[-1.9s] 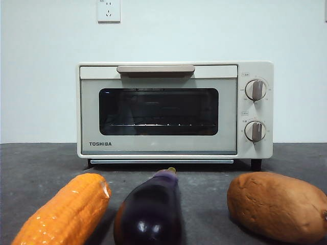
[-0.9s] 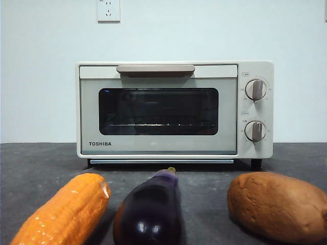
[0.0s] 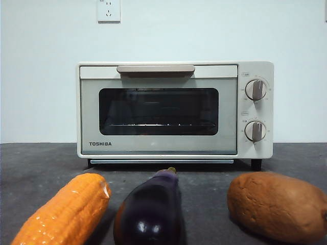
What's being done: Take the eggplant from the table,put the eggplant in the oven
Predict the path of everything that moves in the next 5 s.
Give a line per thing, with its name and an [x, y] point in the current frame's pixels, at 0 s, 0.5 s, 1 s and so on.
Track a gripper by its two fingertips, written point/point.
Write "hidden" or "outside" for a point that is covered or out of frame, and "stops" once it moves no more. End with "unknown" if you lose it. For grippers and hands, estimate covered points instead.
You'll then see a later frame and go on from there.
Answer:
purple eggplant: [150, 210] [150, 210] [150, 210] [150, 210] [150, 210] [162, 203] [221, 133] [292, 9] hidden hidden [313, 4]
oven door with glass window: [158, 110] [158, 110] [158, 110] [158, 110] [158, 110] [158, 110] [158, 110] [158, 110] [158, 110] [155, 128] [154, 156]
left gripper: outside [13, 41]/[16, 37] [22, 42]/[25, 38] [28, 43]/[31, 39] [28, 43]/[31, 39] [28, 44]/[31, 39] [54, 39]/[57, 35] [127, 37]/[130, 34] [149, 66]/[152, 64] [148, 90]/[153, 87] [108, 73]/[112, 70]
right gripper: outside outside outside [185, 82]/[227, 109] [137, 157]/[184, 167] [136, 182]/[177, 185] [174, 120]/[206, 117] outside outside outside outside

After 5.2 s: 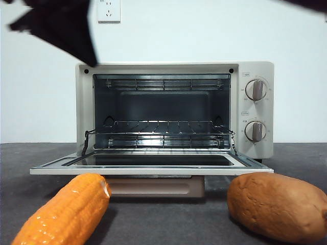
purple eggplant: [313, 4] [221, 69] [187, 105] [175, 115] [177, 116] [177, 116] [177, 116] [177, 116] [178, 115] [178, 111] [176, 109]
oven door with glass window: [154, 166] [154, 166] [154, 166] [154, 166] [154, 166] [154, 166] [154, 166] [155, 166] [155, 160] [157, 139] [159, 109]
left gripper: [93, 66]/[97, 64] [13, 111]/[16, 107] [10, 111]/[13, 106] [13, 108]/[16, 104] [13, 108]/[16, 104] [15, 123]/[19, 118] [23, 162]/[27, 157] [35, 190]/[39, 185] [47, 181]/[51, 176] [65, 140]/[68, 136] [87, 71]/[89, 69]
right gripper: outside [176, 63]/[185, 57] [155, 110]/[160, 104] [145, 121]/[149, 115] [145, 120]/[151, 113] [146, 95]/[150, 89] outside outside outside outside outside

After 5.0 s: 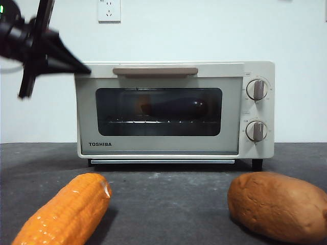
left gripper: [89, 73]/[91, 70] [39, 36]/[42, 33] [4, 97]/[7, 92] outside outside outside outside outside outside outside outside
right gripper: outside [294, 105]/[290, 101] [313, 107]/[310, 102] [315, 105]/[313, 100] [315, 104]/[312, 100] [315, 104]/[313, 100] outside outside outside outside outside

